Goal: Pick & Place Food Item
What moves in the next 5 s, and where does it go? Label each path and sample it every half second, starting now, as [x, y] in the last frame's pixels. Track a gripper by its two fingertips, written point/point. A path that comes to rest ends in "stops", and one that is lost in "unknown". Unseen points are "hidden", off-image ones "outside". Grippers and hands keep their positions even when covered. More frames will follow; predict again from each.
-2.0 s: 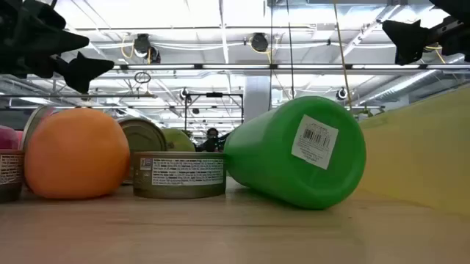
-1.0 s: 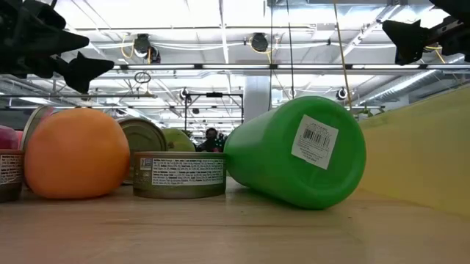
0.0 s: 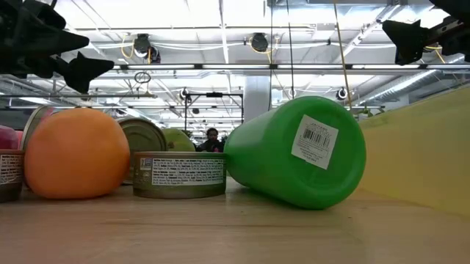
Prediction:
pink and blue labelled can: [134, 150] [134, 150] [134, 150] [134, 150] [134, 150] [134, 150] [134, 150] [134, 150] [134, 150] [135, 150] [145, 143]
pink and blue labelled can: [56, 146] [56, 146] [56, 146] [56, 146] [56, 146] [56, 146] [56, 146] [56, 146] [55, 146] [53, 147] [46, 146]
robot's left gripper: [114, 64]/[88, 41] [114, 64]/[88, 41] [114, 64]/[88, 41] [119, 64]/[100, 46] [116, 74]/[100, 39] [115, 66]/[96, 26] [137, 64]/[123, 32] [143, 117]/[140, 112] [131, 131]/[134, 125] [128, 157]/[129, 159] [148, 133]/[145, 133]

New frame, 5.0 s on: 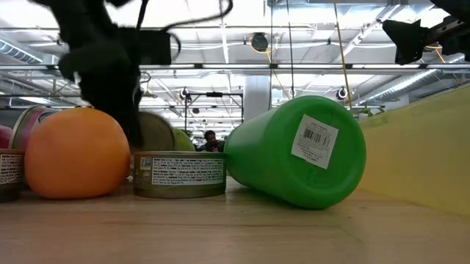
pink and blue labelled can: [145, 143] [198, 32] [227, 32] [242, 23] [243, 22] [242, 24] [228, 32] [228, 29] [230, 27] [304, 48] [378, 69]
robot's left gripper: [148, 133]/[145, 133] [205, 37]/[203, 34] [230, 38]/[234, 32] [243, 21]/[247, 11] [242, 21]/[247, 11] [242, 22]/[247, 11] [243, 22]/[246, 11] [244, 17]/[246, 6] [246, 14]/outside outside [236, 4]/outside
robot's right gripper: [427, 13]/[383, 38] [427, 13]/[383, 38] [428, 1]/[385, 26] outside/[375, 27] [361, 23]/[351, 46] [287, 16]/[279, 37] [243, 25]/[242, 41] [242, 28]/[240, 42] [243, 27]/[241, 35] [274, 17]/[265, 26] [420, 63]/[383, 60]

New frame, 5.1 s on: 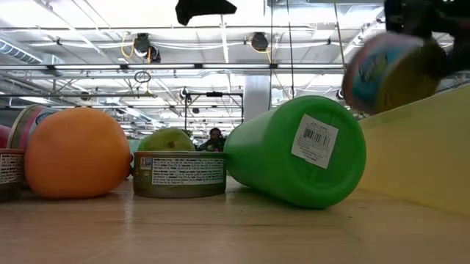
pink and blue labelled can: [393, 73] [391, 104] [389, 135] hidden hidden hidden hidden hidden hidden hidden hidden
robot's left gripper: [237, 9]/outside [240, 11]/outside [240, 13]/outside [239, 14]/outside [240, 13]/outside [239, 15]/outside [239, 15]/outside [239, 15]/outside [239, 15]/outside [239, 15]/outside [191, 33]/[191, 14]
robot's right gripper: [426, 87]/[390, 77] [423, 151]/[392, 128] [422, 142]/[369, 103] [453, 128]/[386, 101] [434, 47]/[380, 50] [377, 128]/[349, 122] [374, 165]/[356, 158] [363, 163]/[362, 163] [362, 164]/[361, 164] [365, 155]/[355, 153] [375, 68]/[360, 81]

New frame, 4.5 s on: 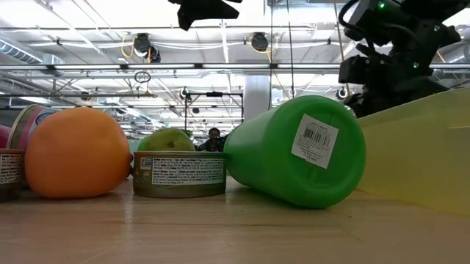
pink and blue labelled can: [44, 146] [44, 146] [44, 146] [44, 146] [43, 146] [43, 146] [42, 147] [42, 147] [60, 137] [127, 109] [204, 78]
robot's left gripper: [239, 15]/outside [191, 33]/[191, 14] [52, 46]/[50, 11] [49, 47]/[50, 15] [12, 85]/[45, 69] [11, 109]/[70, 102] [6, 144]/[73, 149] [18, 158]/[69, 164] [57, 148]/[78, 151] [185, 59]/[198, 48] [281, 21]/[287, 25]
robot's right gripper: [365, 155]/[355, 153] [375, 68]/[360, 81] [380, 27]/[356, 42] [378, 21]/[353, 34] [375, 13]/[350, 26] [375, 13]/[350, 26] [374, 13]/[350, 26] [375, 14]/[351, 27] [375, 14]/[351, 28] [374, 24]/[349, 36] [343, 25]/[328, 32]

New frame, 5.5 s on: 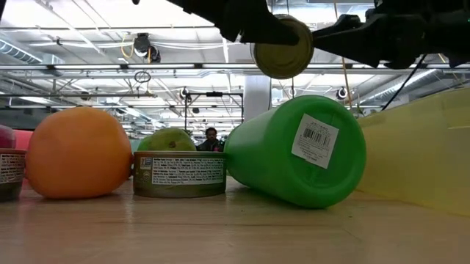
pink and blue labelled can: [282, 47] [288, 48] [294, 50] [331, 45] [366, 91] [366, 110] [371, 122] [376, 130] [376, 130] [375, 131] [374, 133]
robot's left gripper: [292, 32]/[298, 35] [294, 27]/[300, 28] [292, 20]/[304, 14] outside [259, 21]/[271, 1] stops
robot's right gripper: [309, 51]/[299, 47] [287, 61]/[280, 57] [293, 64]/[286, 59] [344, 59]/[333, 47] [383, 117]/[364, 103] [373, 135]/[355, 119] [386, 143]/[351, 118] [410, 114]/[362, 109] outside/[415, 108] outside/[430, 146] [469, 163]/[415, 172]

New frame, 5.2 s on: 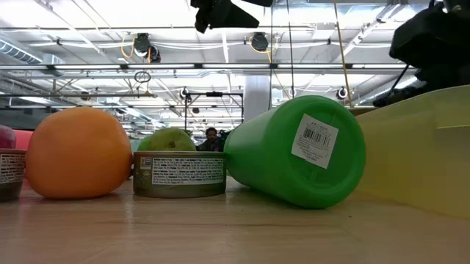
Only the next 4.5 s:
bunch of red grapes: hidden hidden hidden hidden hidden hidden hidden hidden [105, 135] [179, 45]
robot's left gripper: [259, 23]/[271, 3] [259, 24]/[272, 2] [260, 22]/[271, 1] [239, 34]/[246, 14] [185, 45]/[184, 16] [129, 97]/[130, 87] [94, 147]/[96, 148] [97, 172]/[100, 180] [104, 142]/[104, 142] [211, 29]/[211, 29]
robot's right gripper: [431, 153]/[391, 157] outside/[425, 137] outside/[394, 23] [401, 24]/[379, 40] [403, 36]/[384, 49] [402, 40]/[384, 52] [394, 53]/[379, 62] [394, 53]/[379, 62] [394, 53]/[379, 62] [392, 46]/[377, 57]

